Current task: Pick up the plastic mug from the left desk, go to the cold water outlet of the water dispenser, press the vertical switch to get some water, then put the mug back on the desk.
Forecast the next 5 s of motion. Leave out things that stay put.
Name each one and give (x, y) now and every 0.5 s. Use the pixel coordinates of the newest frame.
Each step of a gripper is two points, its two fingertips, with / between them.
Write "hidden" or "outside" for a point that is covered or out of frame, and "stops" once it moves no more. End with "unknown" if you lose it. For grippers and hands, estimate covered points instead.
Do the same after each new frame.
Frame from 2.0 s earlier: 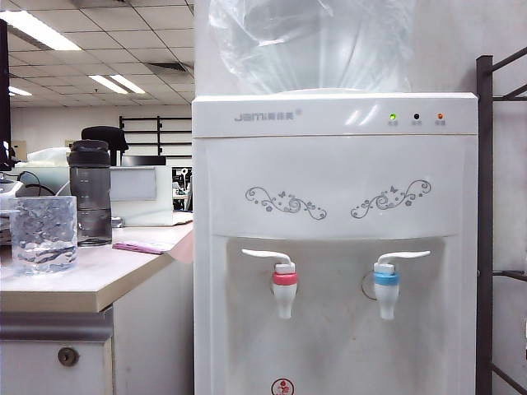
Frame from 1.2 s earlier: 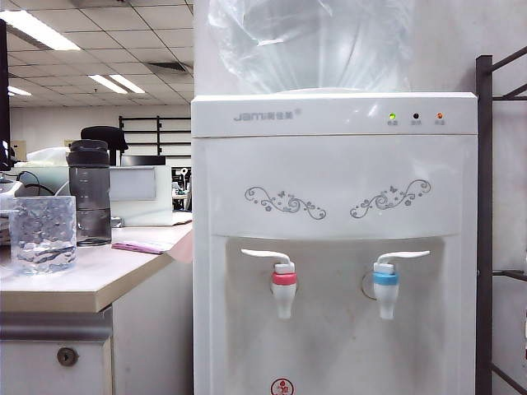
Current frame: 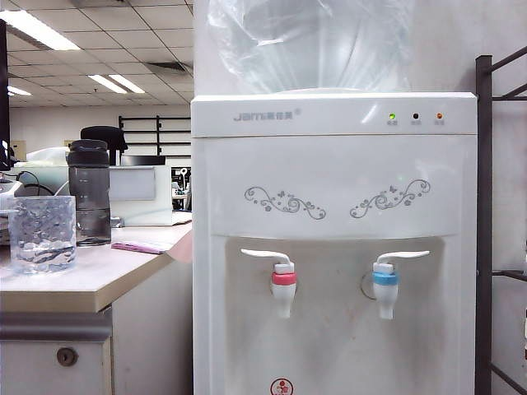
clear plastic mug: (42, 235) (42, 235) (42, 235) (42, 235) (44, 235) (45, 235) (41, 236) (35, 236) (47, 233) (65, 165) (77, 93)
robot's left gripper: outside outside/(30, 206) outside/(40, 222) outside/(2, 231) outside/(13, 235) outside/(3, 238) outside/(8, 238) outside outside (33, 190)/(36, 190) (44, 102)/(47, 101)

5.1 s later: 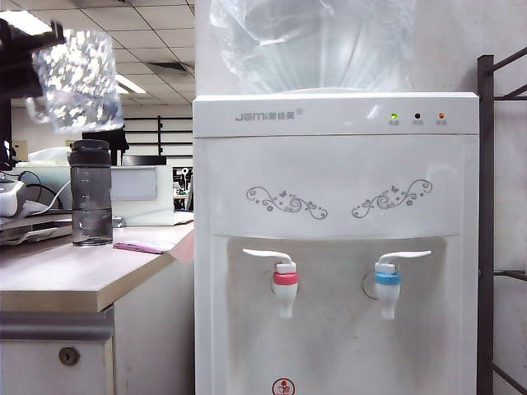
clear plastic mug: (78, 81) (93, 33) (186, 20) (280, 95) (346, 225) (375, 293) (397, 296) (398, 308) (393, 324) (390, 339) (396, 350)
robot's left gripper: (50, 94)/(53, 93) (80, 48)/(83, 47) (167, 42)/(169, 39) (254, 117)/(257, 115) (319, 213)/(322, 213) (325, 262)/(329, 263) (348, 265)/(352, 265) (350, 272)/(355, 272) (341, 294)/(345, 294) (341, 306)/(345, 306) (349, 304)/(353, 305)

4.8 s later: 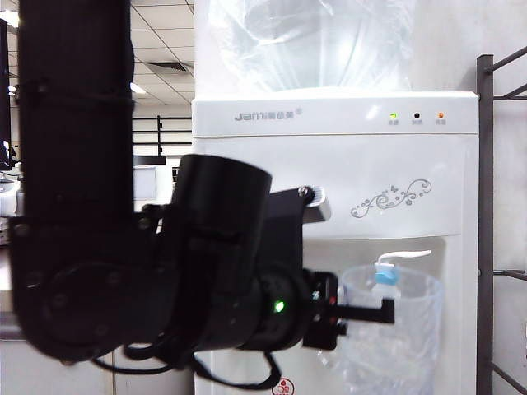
clear plastic mug: (388, 342) (404, 359) (409, 364) (413, 367) (417, 369) (417, 369) (437, 373) (442, 372) (428, 382) (422, 391) (421, 391)
robot's left gripper: (337, 309)/(341, 309) (354, 322)/(358, 323) (354, 335)/(358, 336) (362, 339)/(366, 339) (358, 343)/(362, 343) (357, 343)/(361, 343) (357, 343)/(361, 343) (388, 342)/(393, 342) (362, 349)/(366, 350) (349, 365)/(354, 366) (350, 369)/(354, 369)

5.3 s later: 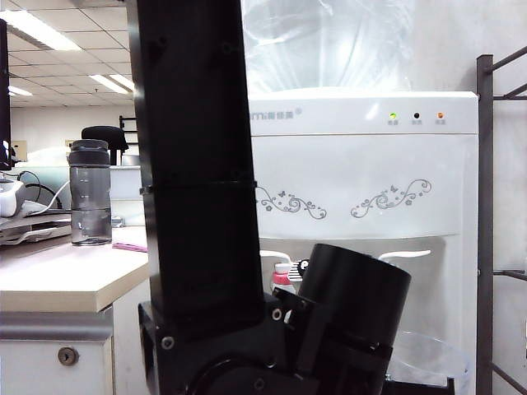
clear plastic mug: (421, 392) (419, 392) (416, 393) (413, 393) (412, 391) (412, 388) (411, 384) (411, 383) (409, 380) (412, 376) (416, 367)
robot's left gripper: (350, 369)/(354, 369) (349, 370)/(354, 370) (347, 373)/(351, 374) (343, 372)/(348, 372) (341, 370)/(345, 371) (342, 365)/(346, 366) (340, 360)/(345, 360) (340, 360)/(344, 360) (336, 355)/(340, 355) (336, 351)/(340, 351) (340, 342)/(345, 342)

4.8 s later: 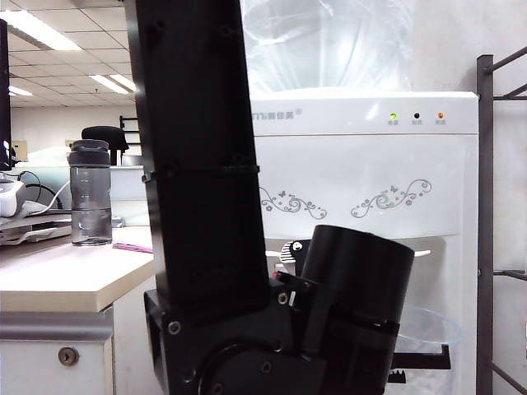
clear plastic mug: (416, 367) (416, 367) (417, 367) (422, 366) (418, 369) (411, 385) (401, 389) (398, 380) (400, 374) (402, 365) (402, 364)
robot's left gripper: (340, 342)/(345, 342) (340, 342)/(345, 342) (342, 343)/(347, 343) (347, 342)/(351, 342) (343, 345)/(348, 345) (340, 360)/(345, 360) (330, 368)/(334, 368) (320, 355)/(324, 355) (330, 355)/(334, 354) (332, 347)/(336, 347) (332, 347)/(336, 346)

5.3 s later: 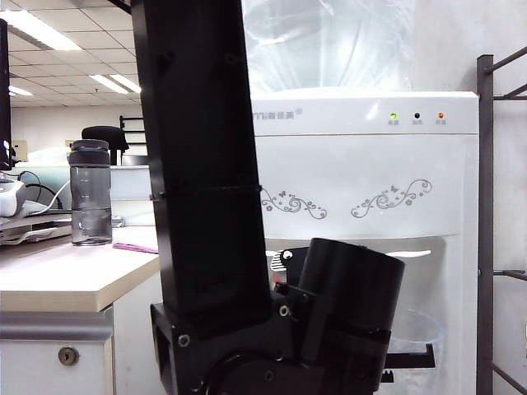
robot's right gripper: outside outside (494, 103)/(494, 103) (440, 151)/(440, 151) (458, 157)/(458, 157) (440, 185)/(440, 185) (421, 214)/(421, 214) (413, 235)/(413, 235) (414, 243)/(414, 243) (419, 247)/(419, 247) (418, 248)/(418, 248)

